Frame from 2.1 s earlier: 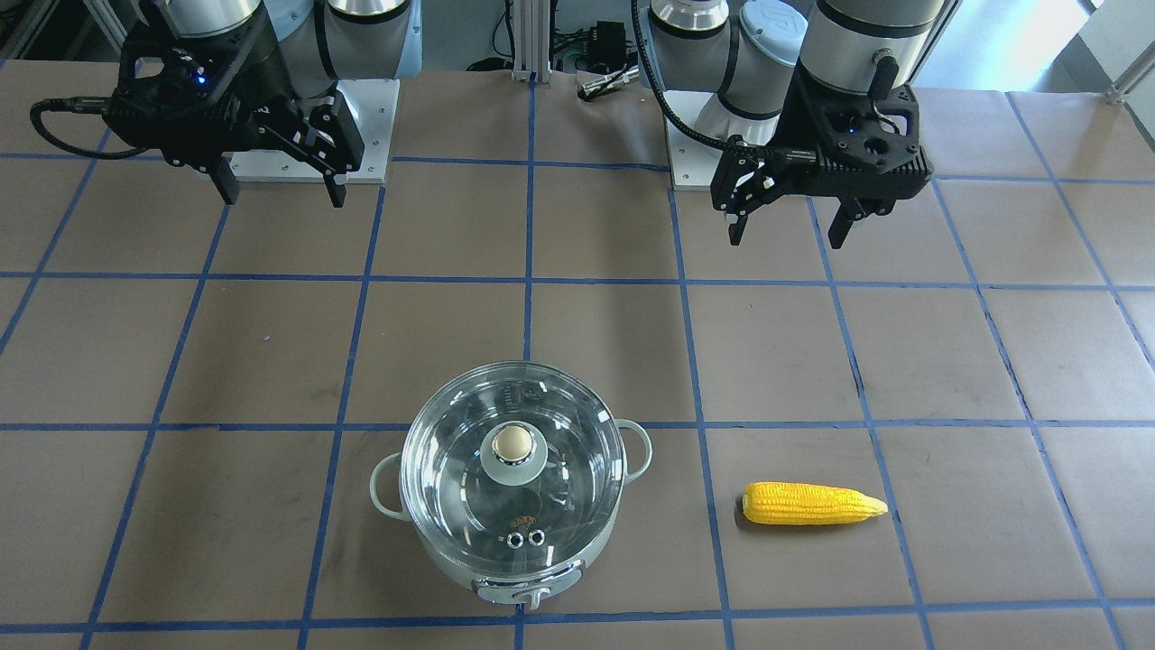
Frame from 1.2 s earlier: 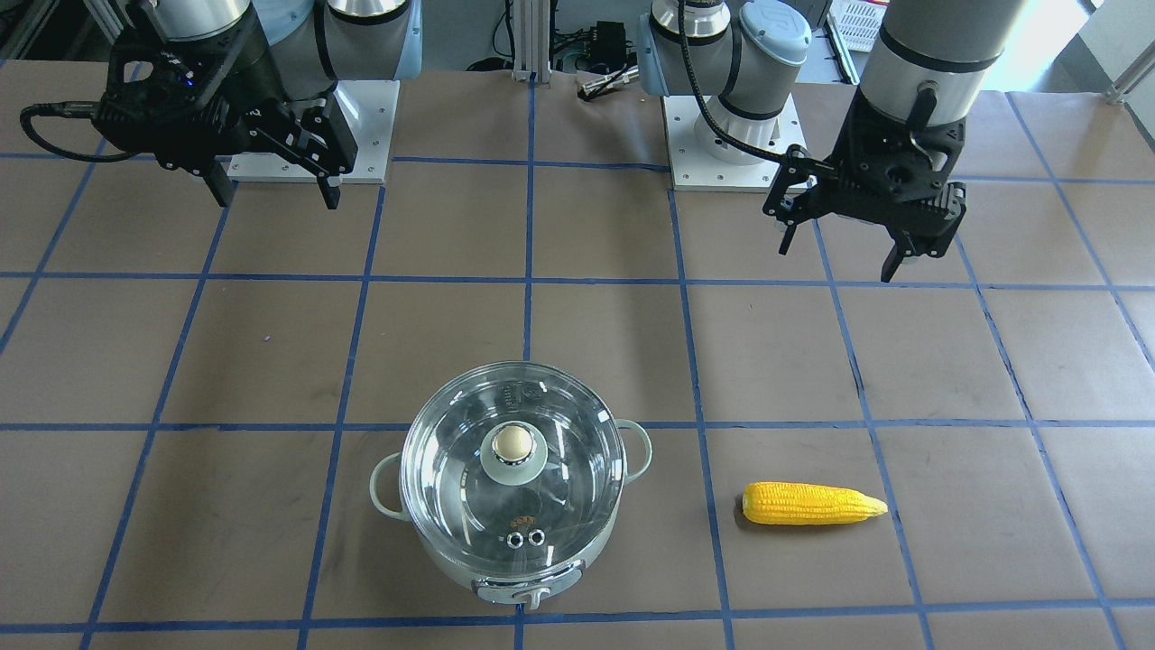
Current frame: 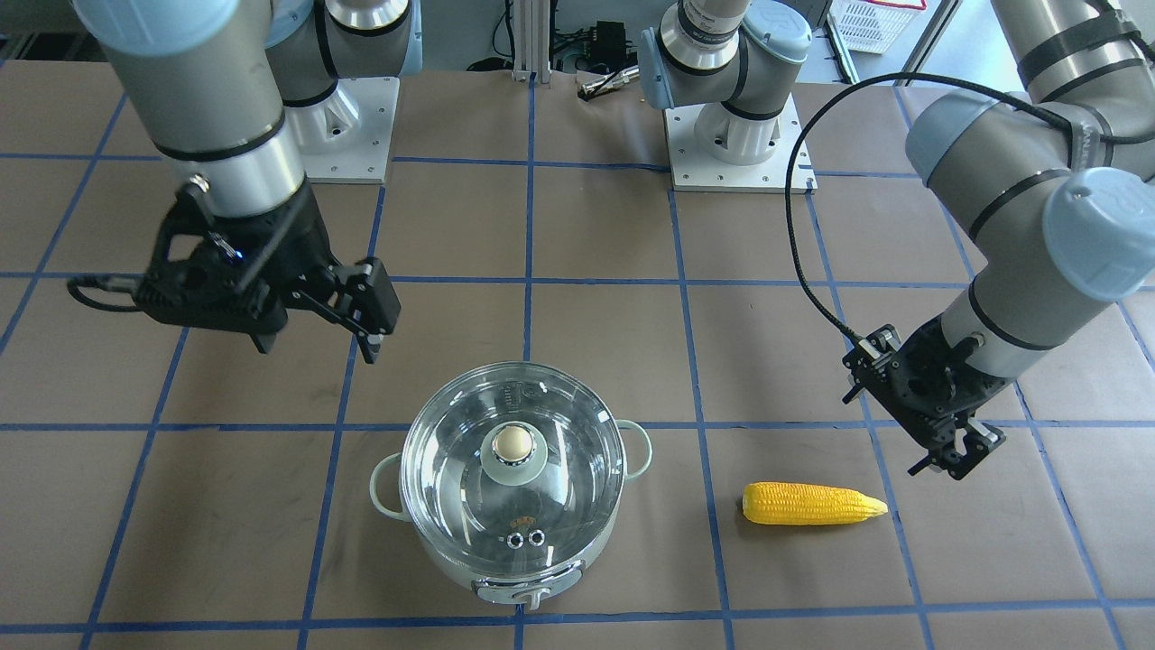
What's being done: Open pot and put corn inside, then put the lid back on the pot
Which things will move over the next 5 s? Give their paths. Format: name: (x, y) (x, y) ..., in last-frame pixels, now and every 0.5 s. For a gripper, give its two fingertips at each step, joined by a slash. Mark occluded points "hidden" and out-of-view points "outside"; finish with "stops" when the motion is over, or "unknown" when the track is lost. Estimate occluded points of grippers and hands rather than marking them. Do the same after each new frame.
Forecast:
glass pot lid with knob: (512, 462) (512, 462) (512, 462) (513, 462) (513, 463) (514, 463) (503, 452) (419, 360) (334, 268) (306, 239) (301, 237)
yellow corn cob: (812, 504) (812, 504) (812, 504) (812, 504) (812, 508) (812, 513) (809, 513) (789, 492) (768, 471) (667, 453) (531, 437)
robot's left gripper: (912, 465)/(851, 402) (881, 495)/(836, 429) (863, 521)/(826, 454) (850, 529)/(819, 462) (841, 536)/(813, 469) (841, 546)/(813, 479) (834, 539)/(815, 495) (850, 522)/(833, 491) (839, 481)/(819, 458) (693, 463)/(674, 440) (564, 453)/(552, 430)
robot's right gripper: (368, 355)/(271, 344) (503, 450)/(415, 436) (543, 459)/(458, 450) (544, 467)/(465, 460) (540, 470)/(470, 464) (531, 471)/(484, 467) (535, 470)/(490, 468) (466, 374)/(415, 372) (343, 246)/(290, 245) (324, 228)/(271, 227) (323, 227)/(270, 227)

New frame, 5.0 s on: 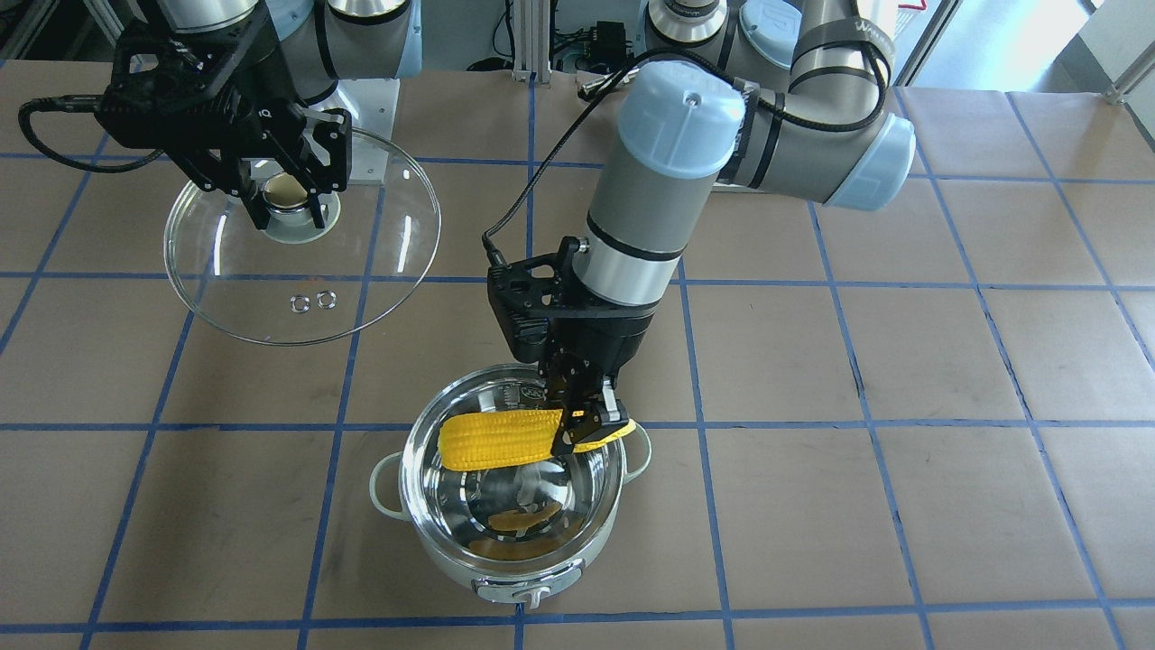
glass pot lid with knob: (301, 237) (301, 237) (301, 237) (301, 237) (306, 246) (359, 329) (419, 376) (478, 423) (512, 453) (511, 460) (511, 462)
yellow corn cob: (529, 437) (523, 452) (517, 468) (513, 482) (514, 493) stops
robot's left gripper: (562, 453)/(551, 430) (534, 474)/(526, 451) (533, 480)/(524, 456) (547, 487)/(516, 427) (589, 433)/(539, 372) (765, 398)/(685, 349) (809, 333)/(723, 311) (842, 286)/(754, 284) (856, 276)/(767, 278) (848, 279)/(761, 281) (844, 281)/(758, 282)
robot's right gripper: (323, 227)/(270, 227) (322, 227)/(269, 227) (323, 227)/(270, 227) (323, 227)/(270, 227) (323, 233)/(270, 233) (383, 329)/(332, 327) (517, 418)/(472, 414) (534, 451)/(490, 445) (528, 459)/(485, 453) (530, 468)/(487, 463) (530, 469)/(487, 464)

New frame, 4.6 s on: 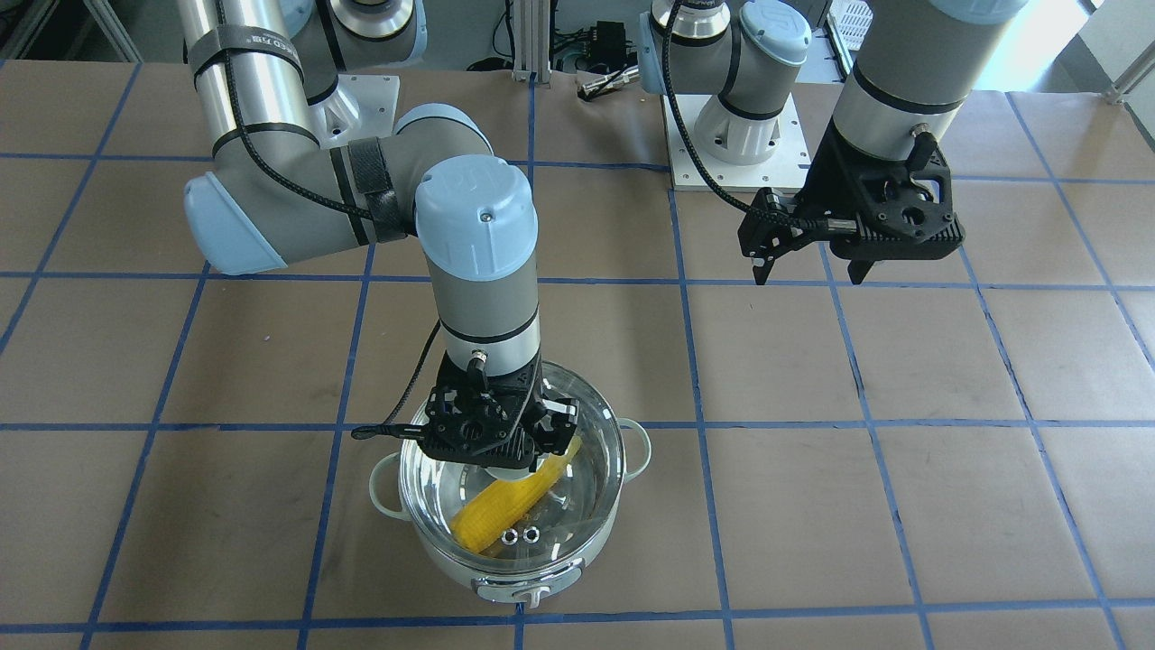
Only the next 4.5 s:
robot's right gripper: (529, 468)/(487, 463) (530, 470)/(487, 465) (530, 470)/(487, 465) (528, 470)/(485, 465) (528, 469)/(484, 463) (511, 415)/(422, 404) (346, 231)/(244, 221) (330, 186)/(228, 180) stops

